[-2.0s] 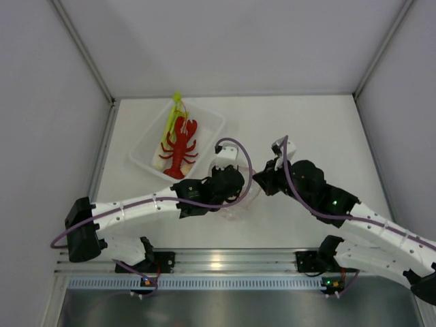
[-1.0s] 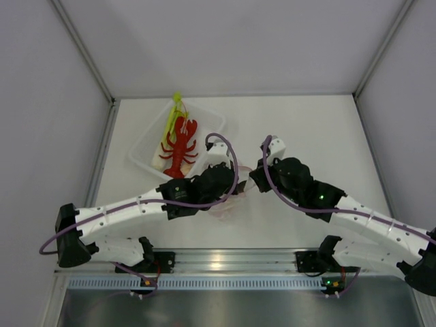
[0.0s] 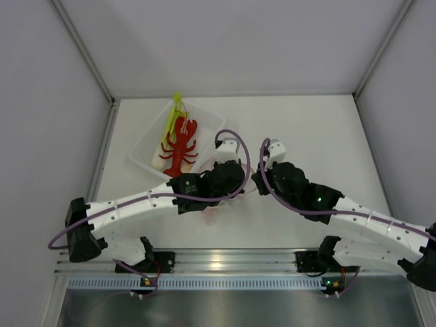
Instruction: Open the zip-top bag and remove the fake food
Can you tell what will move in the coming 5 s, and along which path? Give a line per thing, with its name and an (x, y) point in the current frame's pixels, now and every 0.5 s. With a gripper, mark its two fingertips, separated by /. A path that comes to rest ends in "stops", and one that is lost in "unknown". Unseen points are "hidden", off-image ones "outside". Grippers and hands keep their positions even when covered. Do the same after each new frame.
clear zip-top bag: (225, 189) (232, 187) (234, 187) (235, 187) (236, 187) (235, 186) (232, 182) (232, 180) (234, 179) (233, 181) (233, 183)
small pink toy food: (209, 215) (212, 213) (213, 213) (215, 212) (218, 211) (219, 210) hidden hidden hidden hidden hidden
robot's left gripper: (240, 178)/(243, 178) (240, 186)/(249, 189) (238, 195)/(249, 200) (231, 192)/(246, 197) (232, 195)/(251, 201) (221, 197)/(245, 197) (223, 197)/(246, 193) (227, 197)/(247, 195) (240, 201)/(244, 201) (235, 201)/(247, 200) (229, 198)/(244, 193)
robot's right gripper: (253, 175)/(253, 175) (260, 168)/(260, 168) (261, 169)/(261, 169) (262, 169)/(262, 169) (259, 175)/(259, 175) (256, 176)/(256, 176) (252, 176)/(252, 176) (252, 177)/(252, 177) (255, 177)/(255, 177) (254, 178)/(254, 178) (251, 182)/(251, 182)

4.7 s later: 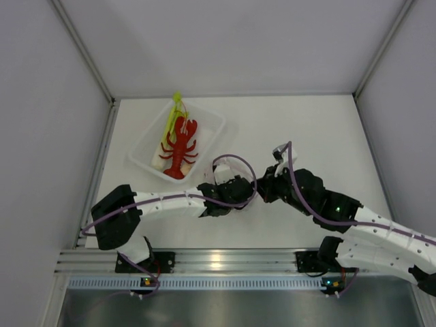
clear zip-top bag: (231, 183) (234, 184) (237, 184) (238, 185) (233, 180) (228, 176) (220, 171) (216, 169) (214, 168) (216, 170) (223, 174)
grey toy fish: hidden hidden hidden hidden hidden hidden (222, 166) (219, 165) (220, 169) (224, 173) (230, 178)
robot's left gripper: (231, 199)/(243, 196) (230, 200)/(246, 195) (234, 203)/(247, 199) (240, 200)/(240, 200) (241, 195)/(241, 195) (239, 187)/(239, 187) (228, 181)/(228, 181) (229, 178)/(229, 178) (230, 184)/(230, 184) (234, 188)/(234, 188) (240, 193)/(240, 193)
robot's right gripper: (252, 182)/(252, 182) (253, 183)/(253, 183) (258, 184)/(258, 184) (258, 184)/(258, 184) (249, 187)/(249, 187) (240, 185)/(240, 185) (236, 187)/(237, 187) (231, 196)/(231, 196) (238, 185)/(238, 185) (236, 176)/(236, 176) (238, 170)/(238, 170)

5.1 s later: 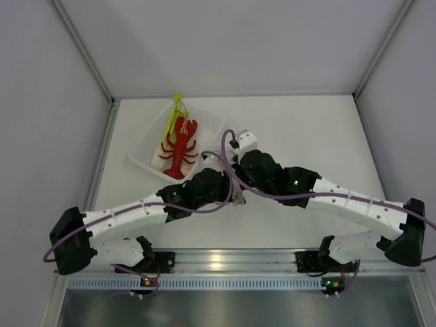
clear zip-top bag: (225, 174) (228, 177) (233, 179) (243, 181) (244, 180) (239, 176) (234, 172) (232, 167) (235, 162) (244, 162) (245, 161)
grey toy fish: (232, 178) (233, 180) (238, 183) (245, 187) (245, 185) (239, 178) (234, 170) (231, 171) (237, 179) (224, 152) (198, 123)
robot's left gripper: (240, 193)/(240, 193) (239, 195)/(239, 195) (244, 197)/(244, 197) (252, 203)/(252, 203) (251, 201)/(251, 201) (238, 184)/(238, 184) (239, 172)/(239, 172) (243, 180)/(243, 180) (239, 196)/(239, 196) (224, 177)/(224, 177) (203, 149)/(203, 149)
robot's right gripper: (238, 170)/(238, 170) (247, 167)/(247, 167) (249, 165)/(249, 165) (254, 162)/(254, 162) (258, 158)/(258, 158) (258, 169)/(258, 168) (252, 174)/(252, 174) (259, 168)/(259, 168) (266, 159)/(266, 159) (275, 157)/(275, 157) (285, 153)/(285, 153)

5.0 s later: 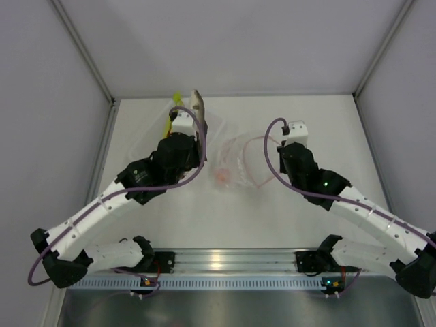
clear zip-top bag: (245, 161) (247, 167) (243, 168) (241, 170) (242, 171) (241, 172) (239, 170) (239, 169) (240, 168) (237, 171) (234, 176)
grey toy fish: (198, 123) (196, 123) (183, 135) (182, 135) (183, 139) (198, 148) stops
small pink toy food: (222, 176) (224, 178) (219, 180) (214, 180) (216, 182) (215, 182) (213, 181) hidden hidden hidden hidden
robot's left gripper: (200, 147)/(200, 147) (184, 142)/(184, 142) (182, 149)/(182, 149) (181, 152)/(181, 152) (182, 155)/(182, 155) (175, 156)/(193, 159) (183, 141)/(205, 144) (227, 148)/(240, 152) (259, 160)/(259, 160) (245, 174)/(245, 174) (243, 189)/(243, 189)
robot's right gripper: (286, 153)/(286, 153) (285, 156)/(285, 156) (279, 160)/(279, 160) (277, 161)/(277, 161) (279, 162)/(279, 162) (278, 163)/(278, 163) (277, 160)/(277, 160) (269, 155)/(269, 155) (259, 154)/(259, 154) (256, 152)/(256, 152) (250, 154)/(250, 154)

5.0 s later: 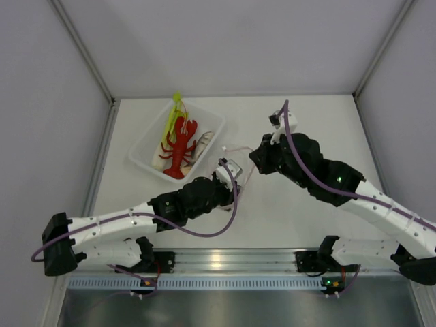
clear zip-top bag: (234, 176) (237, 176) (236, 174) (235, 171) (237, 173) (240, 172) (247, 167) (254, 171) stops
small pink toy food: hidden (247, 186) (245, 175) (243, 170) hidden hidden hidden hidden hidden hidden (243, 202)
robot's left gripper: (243, 189)/(243, 189) (238, 193)/(238, 193) (237, 195)/(237, 195) (229, 186)/(230, 186) (233, 183)/(246, 186) (235, 188)/(248, 192) (239, 178)/(239, 178) (246, 191)/(246, 191) (246, 196)/(247, 196) (249, 196)/(249, 196) (244, 201)/(248, 204)
robot's right gripper: (250, 154)/(250, 154) (247, 159)/(247, 159) (243, 161)/(243, 161) (248, 170)/(248, 170) (246, 177)/(246, 177) (256, 183)/(256, 183) (263, 184)/(263, 184) (273, 178)/(273, 178) (268, 188)/(268, 188) (276, 188)/(277, 188) (278, 170)/(278, 170)

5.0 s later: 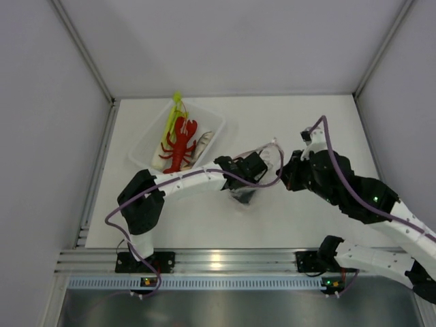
clear zip-top bag: (254, 174) (257, 171) (257, 170) (256, 171) (254, 171) (257, 170) (256, 174) (254, 181) (252, 181) (248, 175) (244, 184)
small pink toy food: (243, 202) (242, 194) (242, 191) (242, 192) (242, 195) (243, 197) (245, 203) (246, 211) (243, 213) (243, 207) (245, 217)
robot's left gripper: (244, 203)/(247, 205) (241, 185)/(248, 191) (237, 183)/(248, 190) (239, 188)/(249, 194) (240, 189)/(250, 195) (246, 187)/(257, 193) (246, 195)/(256, 203) (238, 189)/(248, 196) (235, 184)/(247, 189) (238, 181)/(250, 186) (243, 192)/(254, 198)
robot's right gripper: (278, 171)/(278, 171) (280, 174)/(280, 174) (278, 178)/(278, 178) (278, 179)/(278, 179) (274, 179)/(274, 179) (271, 174)/(271, 174) (278, 158)/(278, 158) (280, 157)/(280, 157) (275, 161)/(275, 161) (269, 153)/(269, 153) (265, 151)/(265, 151)

